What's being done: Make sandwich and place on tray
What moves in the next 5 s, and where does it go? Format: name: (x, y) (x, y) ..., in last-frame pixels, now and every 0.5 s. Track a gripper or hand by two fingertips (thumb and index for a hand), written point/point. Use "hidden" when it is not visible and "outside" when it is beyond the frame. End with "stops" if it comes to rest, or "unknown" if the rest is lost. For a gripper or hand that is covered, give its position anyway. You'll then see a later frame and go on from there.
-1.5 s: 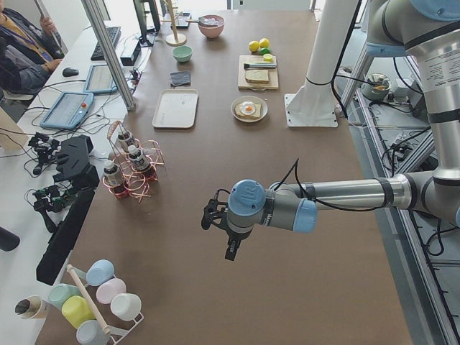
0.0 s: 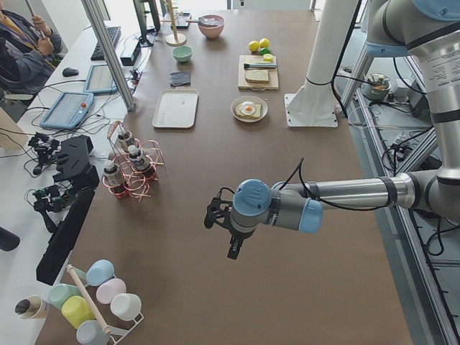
hand on the right: (36, 20)/(40, 18) (31, 18)/(30, 15) (29, 17)/(27, 13) (38, 17)/(41, 15) (38, 16)/(42, 14) (35, 15)/(38, 14) (30, 15)/(33, 15) stops
robot's right gripper: (243, 5)/(242, 1) (242, 10)/(240, 7) (240, 26)/(239, 23) (245, 44)/(245, 41) (254, 57)/(254, 54) (258, 68)/(258, 64) (261, 73)/(260, 69) (261, 73)/(261, 69) (262, 75)/(262, 71) (261, 73)/(261, 73) (256, 74)/(256, 73)

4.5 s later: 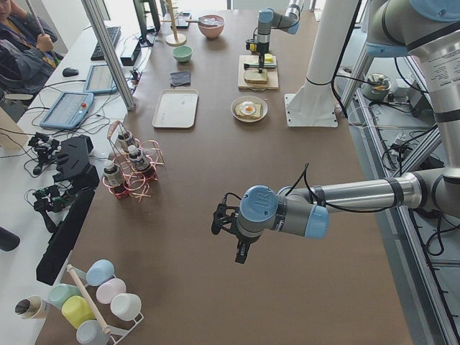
plain bread slice: (256, 75) (253, 78) (251, 84) (250, 93) (249, 102) (248, 105) stops
hand on the right: (27, 14)/(29, 16) (27, 14)/(29, 15) (28, 14)/(30, 15) (29, 14)/(31, 16) (29, 14)/(32, 16) (34, 14)/(37, 14) (38, 15)/(42, 14) stops
robot's left gripper: (240, 255)/(246, 230) (240, 255)/(246, 230) (239, 255)/(245, 229) (238, 254)/(245, 229) (238, 254)/(245, 228) (239, 254)/(245, 229) (238, 252)/(244, 227) (233, 226)/(237, 203) (235, 175)/(237, 155) (243, 138)/(244, 122) (249, 126)/(249, 115)
robot's right gripper: (261, 73)/(261, 72) (256, 74)/(256, 73) (257, 82)/(257, 82) (260, 93)/(260, 93) (254, 97)/(255, 97) (253, 100)/(253, 100) (253, 98)/(254, 96) (243, 78)/(245, 75) (236, 59)/(237, 55) (236, 35)/(235, 32) (240, 26)/(238, 23)

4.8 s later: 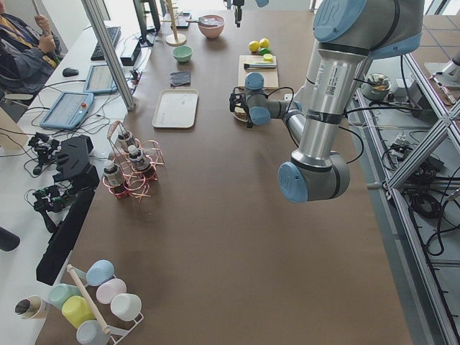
plain bread slice: (247, 106) (247, 106) (249, 106) (250, 105) (245, 103) (232, 99) (213, 99) (193, 99) (183, 100) (176, 102) (171, 103)
round white plate: (249, 109) (249, 109) (250, 109) (252, 108) (247, 106) (234, 101) (215, 101) (195, 101) (184, 103) (177, 105) (173, 106)
bread slice with fried egg: (248, 109) (248, 109) (249, 109) (251, 108) (245, 106) (233, 102) (214, 102) (194, 102) (184, 104) (177, 106) (173, 107)
robot's left gripper: (248, 127)/(249, 114) (249, 125)/(250, 117) (250, 125)/(251, 119) (252, 122)/(252, 121) (249, 117)/(249, 117) (235, 112)/(235, 111) (213, 109)/(213, 108) (196, 112)/(196, 112) (187, 113)/(187, 113) (181, 117)/(181, 117) (180, 118)/(180, 117)

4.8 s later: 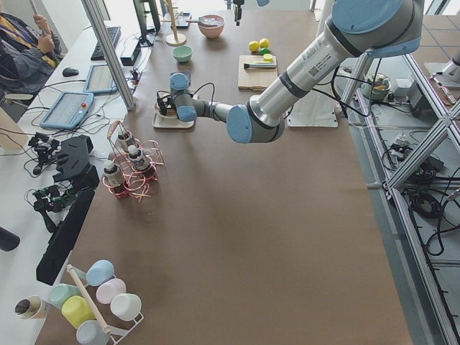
robot's left gripper: (180, 118)/(179, 118) (181, 117)/(181, 116) (182, 117)/(181, 115) (184, 119)/(180, 110) (189, 120)/(186, 110) (205, 129)/(203, 117) (209, 157)/(211, 144) (209, 192)/(214, 179) (210, 214)/(216, 200) (216, 227)/(223, 212) (220, 236)/(227, 220)
robot's right gripper: (239, 25)/(237, 21) (239, 25)/(237, 21) (239, 25)/(237, 21) (239, 25)/(237, 21) (239, 26)/(238, 21) (239, 26)/(238, 22) (240, 28)/(238, 23) (240, 29)/(239, 24) (241, 25)/(239, 20) (243, 16)/(241, 11) (239, 12)/(238, 6)

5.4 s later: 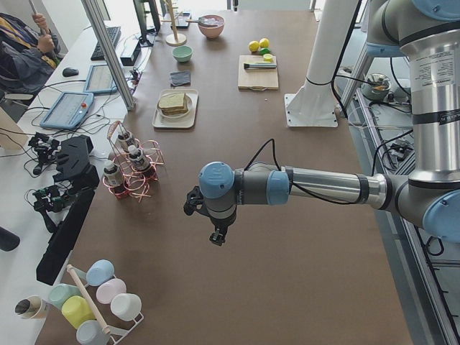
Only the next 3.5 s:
hand on the left: (47, 34)/(52, 38) (47, 34)/(52, 38) (47, 34)/(51, 38) (47, 34)/(51, 38) (47, 34)/(51, 38) (50, 40)/(54, 44) (55, 50)/(60, 53) (54, 50)/(59, 53)
robot's left gripper: (223, 242)/(231, 225) (229, 255)/(238, 234) (231, 258)/(240, 234) (230, 260)/(239, 234) (228, 259)/(238, 233) stops

